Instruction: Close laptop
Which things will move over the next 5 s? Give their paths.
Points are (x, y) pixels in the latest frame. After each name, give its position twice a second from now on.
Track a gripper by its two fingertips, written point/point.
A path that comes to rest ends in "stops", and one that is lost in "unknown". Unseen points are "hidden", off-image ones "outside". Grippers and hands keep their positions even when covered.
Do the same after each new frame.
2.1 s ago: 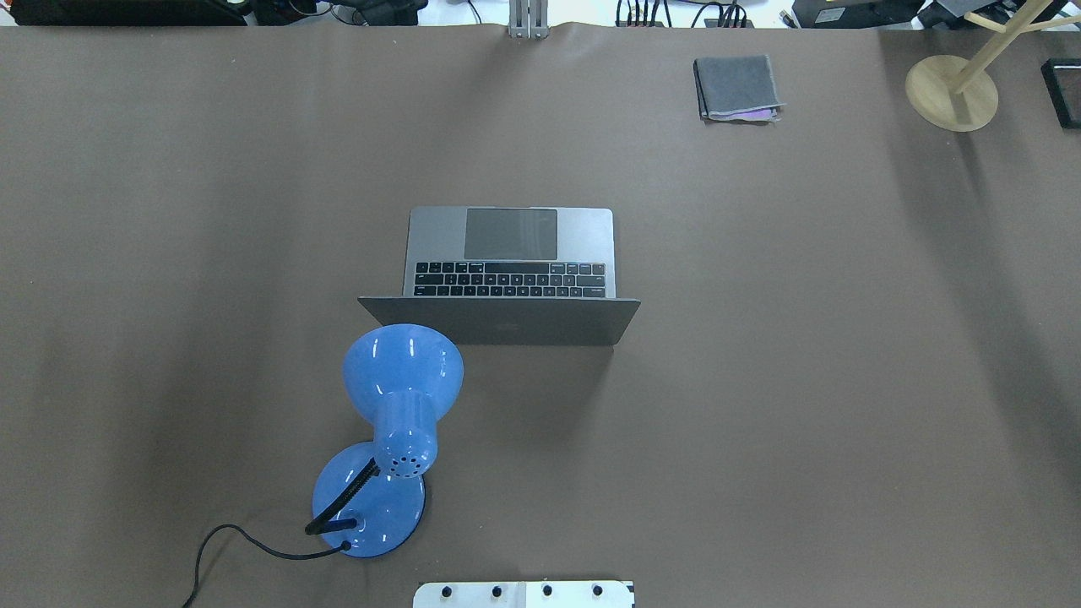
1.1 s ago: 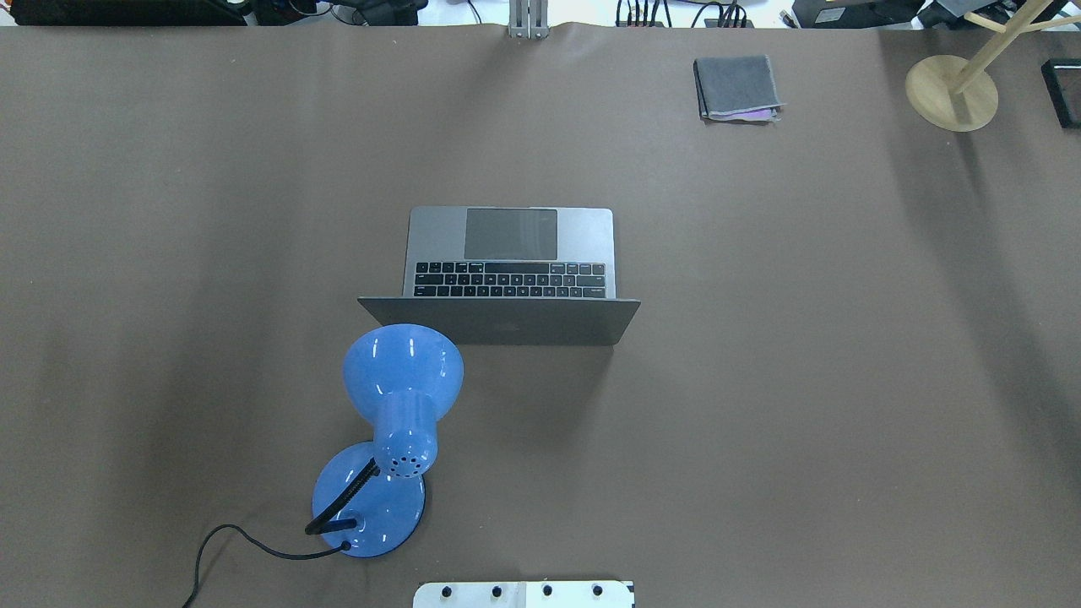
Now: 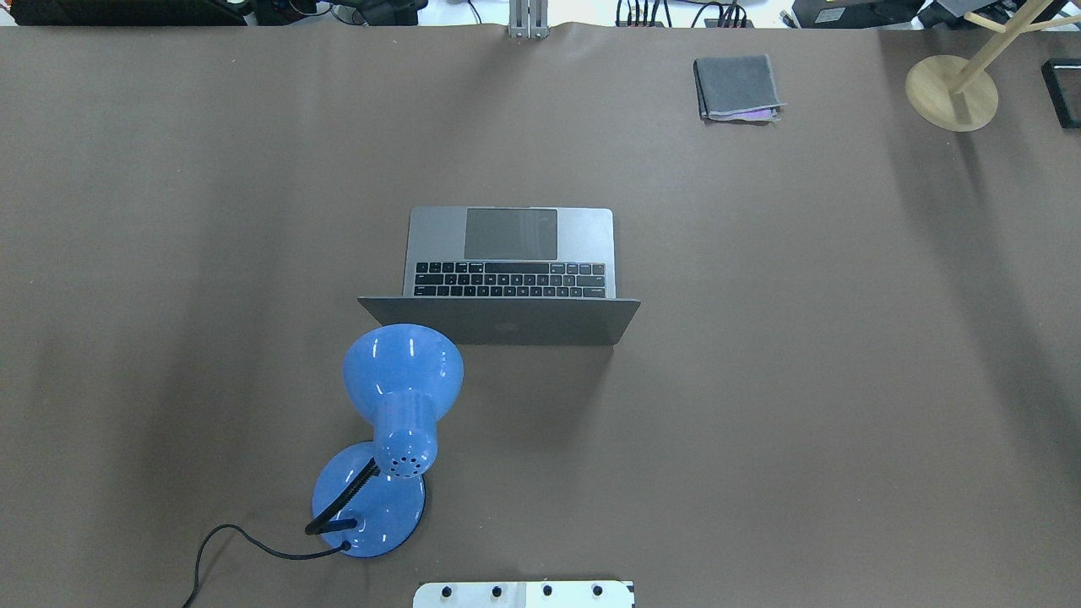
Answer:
robot's left gripper: outside outside (103, 175)/(152, 162) (193, 209)/(197, 208) (238, 256)/(238, 256) (288, 308)/(288, 308) (326, 352)/(326, 352) (359, 369)/(359, 369) (368, 368)/(368, 368) (380, 363)/(380, 363) (394, 344)/(394, 344)
robot's right gripper: outside outside (1005, 140)/(1051, 149) (903, 195)/(914, 199) (803, 278)/(803, 278) (748, 338)/(748, 338) (705, 371)/(705, 371) (666, 388)/(666, 388) (647, 378)/(647, 378) (642, 351)/(642, 351) (629, 327)/(629, 327)

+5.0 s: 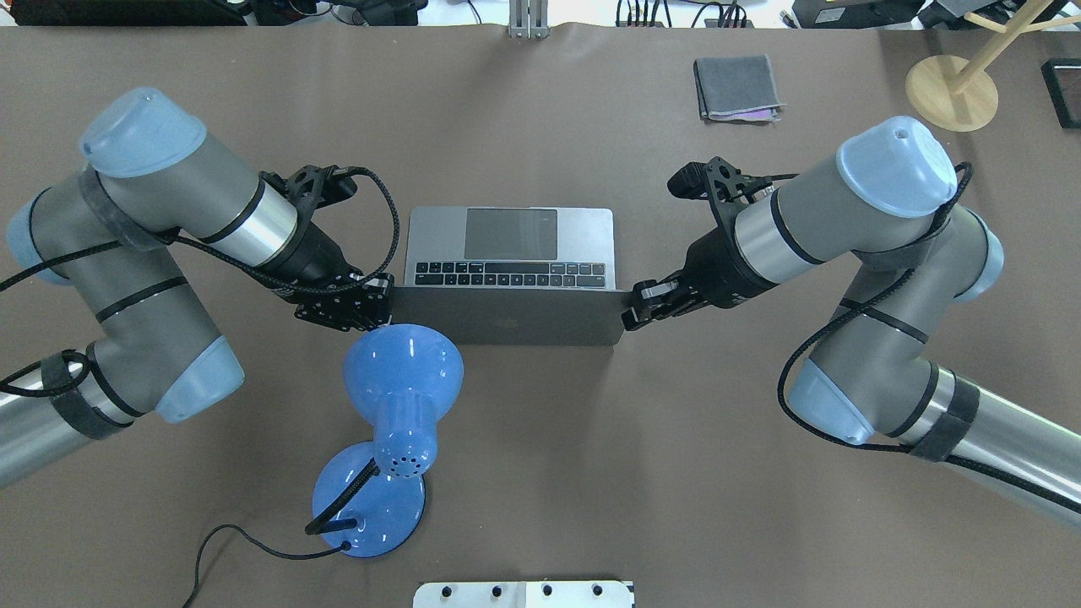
robot's left gripper: (394, 340)/(394, 340) (399, 290)/(399, 290) (409, 259)/(409, 259) (407, 243)/(407, 243) (405, 237)/(405, 237) (410, 229)/(410, 229) (417, 225)/(417, 225) (423, 224)/(423, 224) (426, 211)/(426, 211) (291, 144)/(338, 129) (58, 90)/(112, 77)
robot's right gripper: (626, 324)/(626, 324) (610, 278)/(610, 278) (623, 227)/(623, 227) (595, 216)/(595, 216) (576, 218)/(576, 218) (586, 216)/(586, 216) (580, 211)/(580, 211) (575, 203)/(575, 203) (594, 161)/(594, 161) (654, 104)/(683, 112) (820, 45)/(872, 60)

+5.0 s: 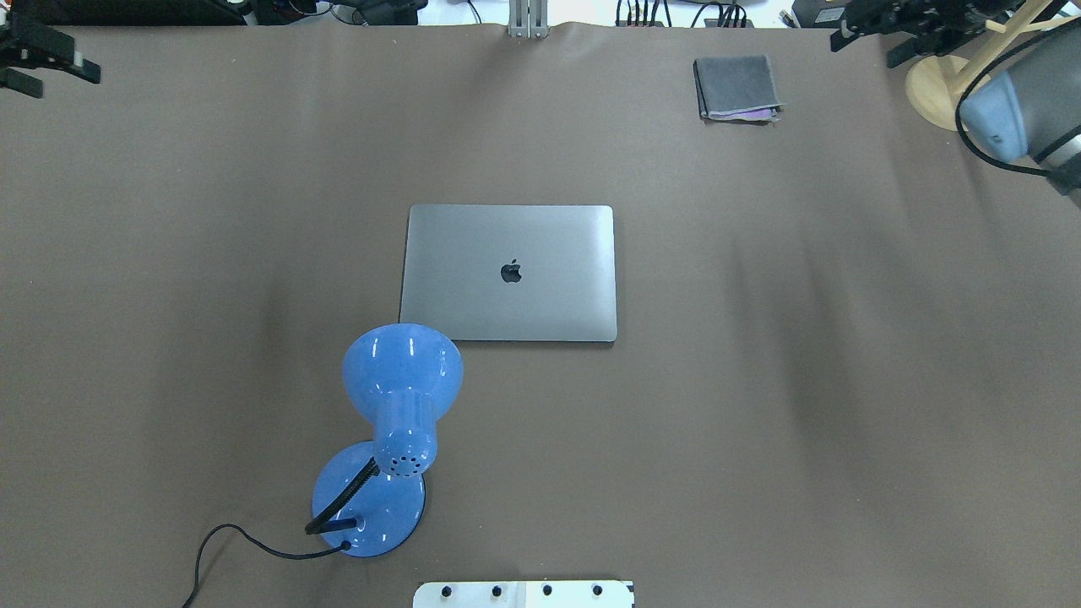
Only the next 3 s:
robot's left gripper: (40, 90)/(94, 78) outside outside outside outside outside outside
robot's right gripper: (835, 48)/(887, 61) (1009, 83)/(1068, 72) outside outside outside outside outside

